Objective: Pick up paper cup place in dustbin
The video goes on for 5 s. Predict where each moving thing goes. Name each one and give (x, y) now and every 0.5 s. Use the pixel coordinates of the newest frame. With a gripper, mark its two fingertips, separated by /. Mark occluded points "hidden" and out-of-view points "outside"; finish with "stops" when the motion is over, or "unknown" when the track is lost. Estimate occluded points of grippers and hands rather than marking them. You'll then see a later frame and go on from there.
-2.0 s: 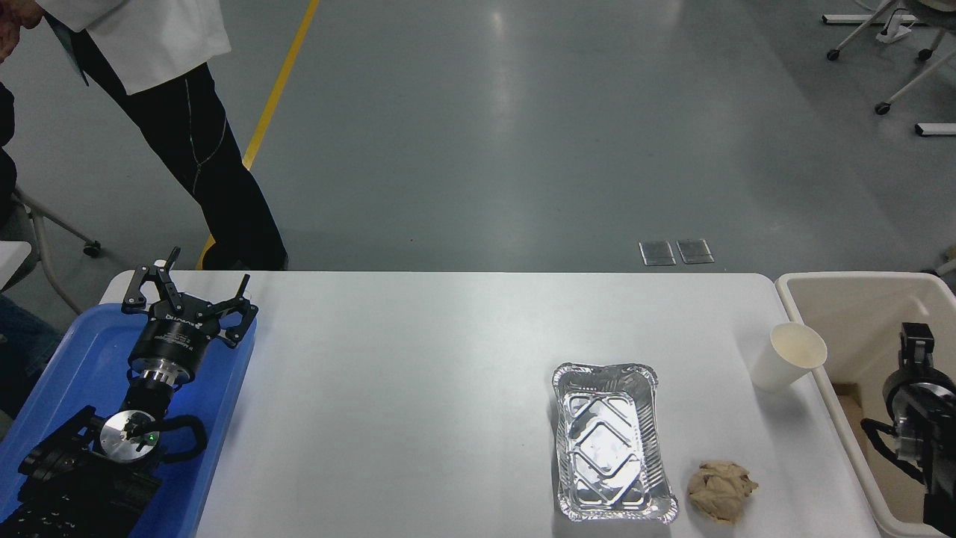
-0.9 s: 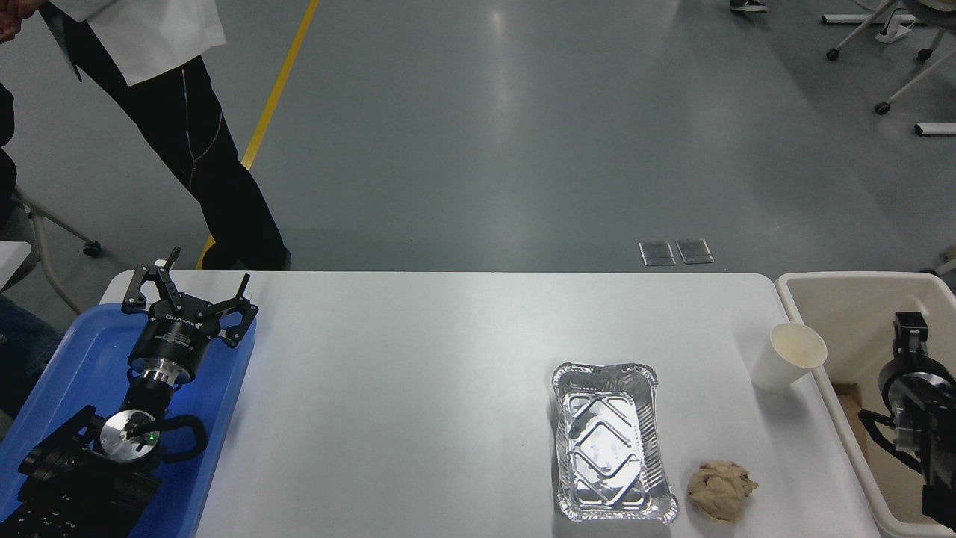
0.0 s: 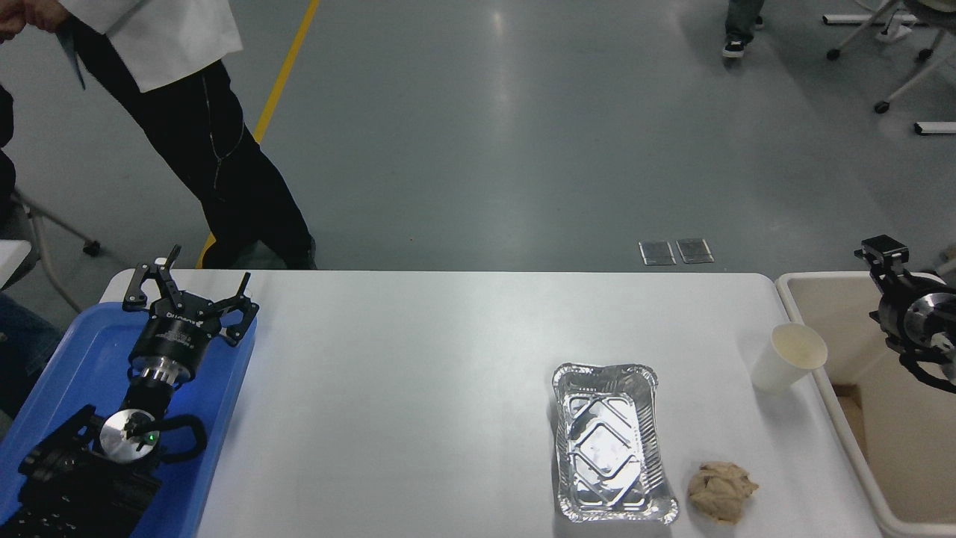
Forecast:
robot's right gripper: (849, 250)/(866, 305) (669, 225)/(721, 263) (630, 281)/(708, 304) (640, 280)/(726, 299) (680, 275)/(750, 299) (722, 288)/(778, 323) (780, 314)/(844, 338) (805, 341)/(872, 362) (789, 353)/(835, 368) (800, 367)/(800, 367) (798, 363)/(798, 363)

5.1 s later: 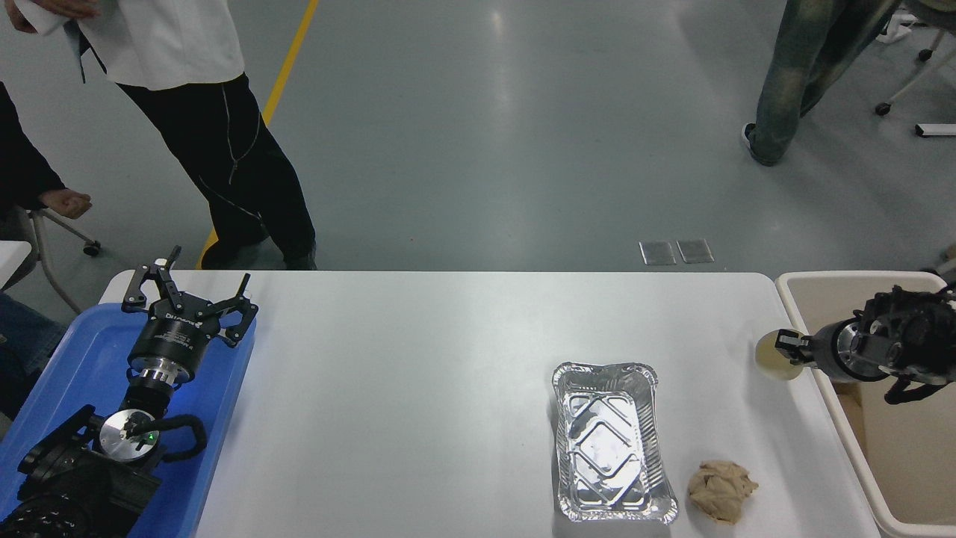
white paper cup: (778, 353) (776, 322) (765, 289) (780, 263) (819, 256) (872, 290) (897, 347) (881, 395) (865, 414) hidden hidden
robot's right gripper: (800, 360)/(800, 360) (803, 332)/(803, 332) (801, 288)/(801, 288) (817, 274)/(817, 274) (855, 262)/(855, 262) (902, 309)/(902, 309) (926, 375)/(926, 375) (896, 386)/outside (901, 376)/outside (827, 314)/(880, 356) (655, 290)/(722, 315)

